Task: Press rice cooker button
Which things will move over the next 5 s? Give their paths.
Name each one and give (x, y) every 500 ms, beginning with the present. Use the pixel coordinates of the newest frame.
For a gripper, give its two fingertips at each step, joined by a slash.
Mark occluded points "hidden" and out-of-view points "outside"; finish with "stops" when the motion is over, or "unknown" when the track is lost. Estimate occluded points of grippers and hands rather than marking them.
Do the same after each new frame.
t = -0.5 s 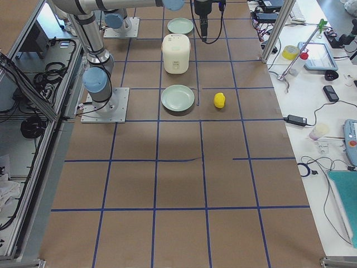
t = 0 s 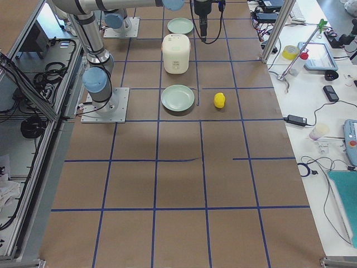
black robot gripper: (204, 42)/(204, 41) (203, 42)/(203, 41) (203, 42)/(203, 41) (202, 42)/(202, 41) (195, 43)/(195, 42) (186, 43)/(186, 42) (177, 44)/(177, 42) (176, 45)/(176, 44) (176, 46)/(176, 45) (176, 48)/(176, 47) (183, 46)/(183, 45)

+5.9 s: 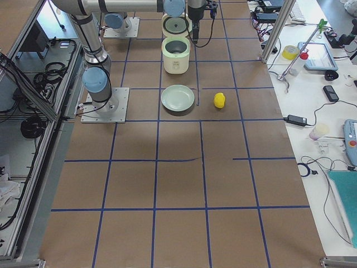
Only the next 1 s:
black robot gripper: (195, 44)/(195, 42) (199, 44)/(199, 43) (203, 44)/(203, 43)

